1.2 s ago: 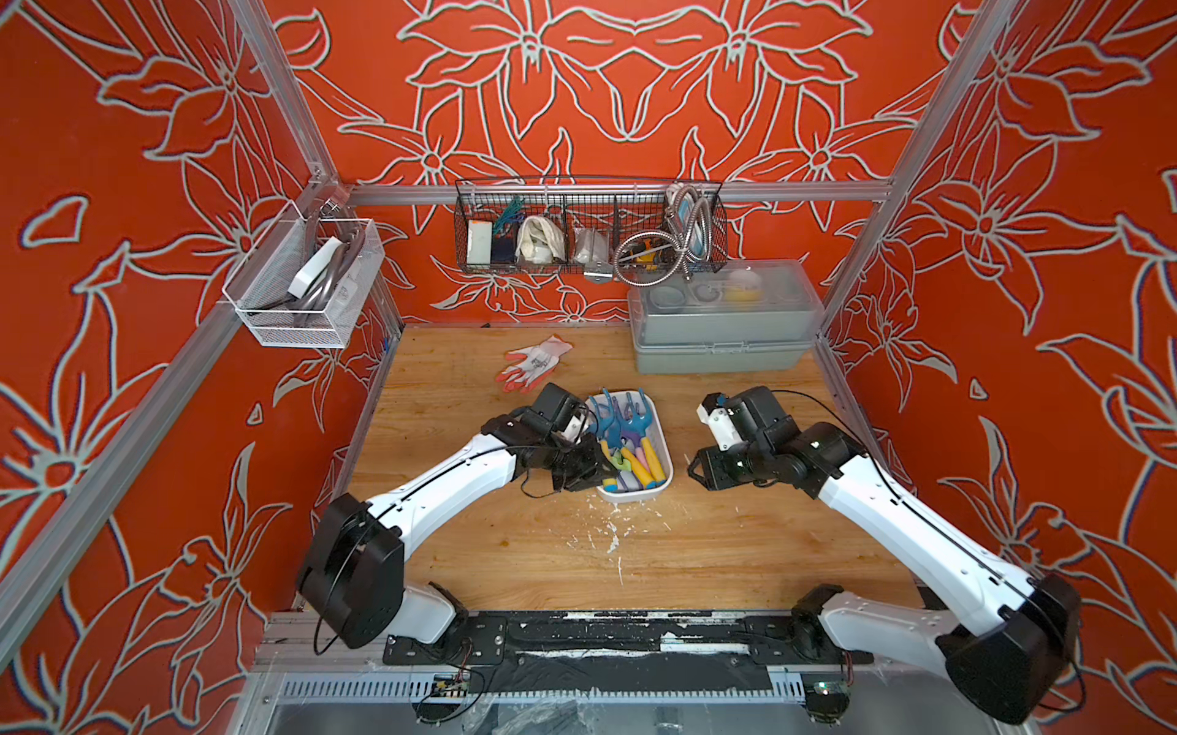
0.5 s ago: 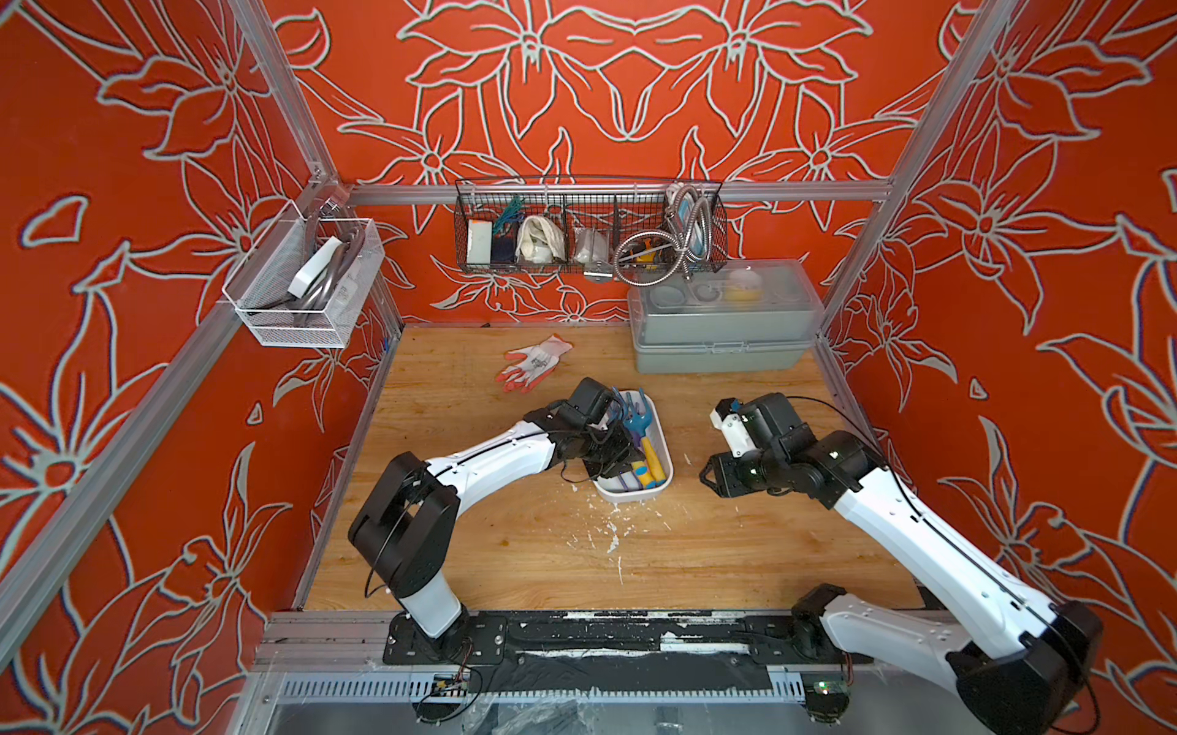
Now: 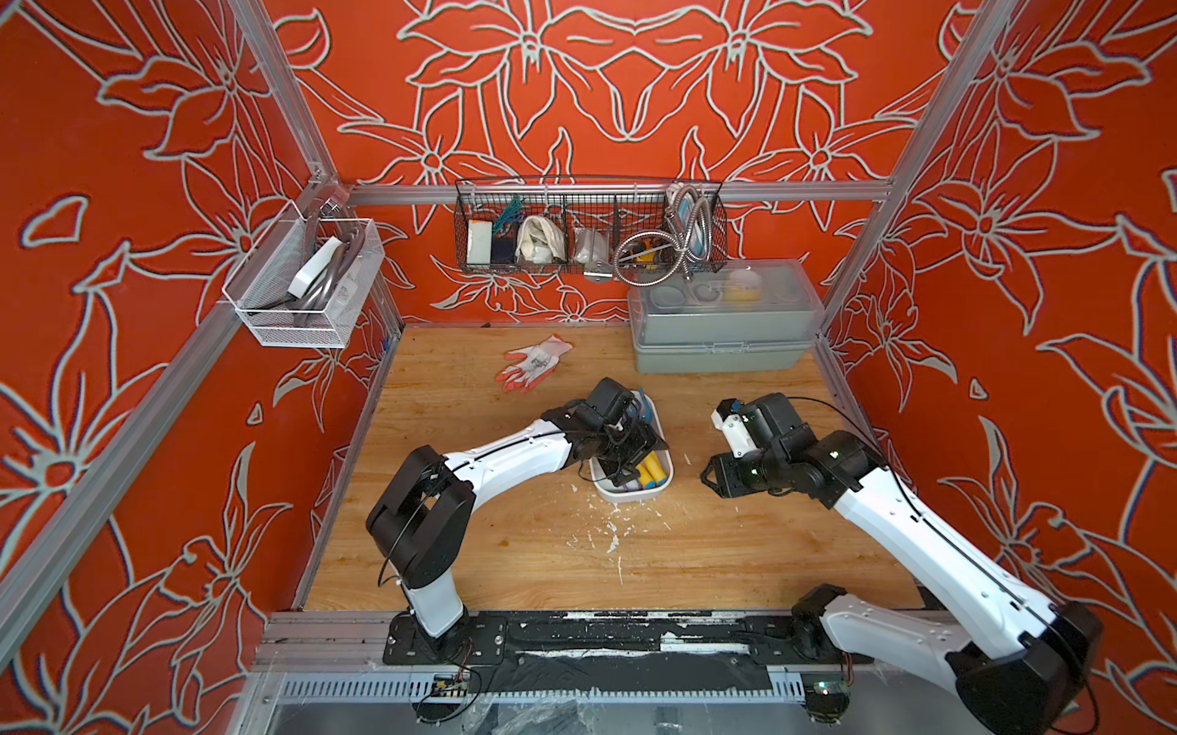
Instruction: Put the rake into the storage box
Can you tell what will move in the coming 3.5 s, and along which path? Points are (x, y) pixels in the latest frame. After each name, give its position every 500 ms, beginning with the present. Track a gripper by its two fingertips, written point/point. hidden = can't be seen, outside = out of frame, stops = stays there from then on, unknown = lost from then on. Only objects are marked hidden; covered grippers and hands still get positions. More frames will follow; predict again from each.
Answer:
robot's left gripper: (642, 472)/(668, 448) (631, 442)/(665, 421) (548, 374)/(588, 361) (482, 373)/(527, 364) (441, 427)/(485, 417) (447, 437)/(490, 431) stops
robot's right gripper: (705, 478)/(725, 474) (709, 473)/(734, 469) (725, 407)/(771, 406) (710, 363)/(755, 360) (762, 397)/(807, 402) (766, 430)/(811, 435) stops

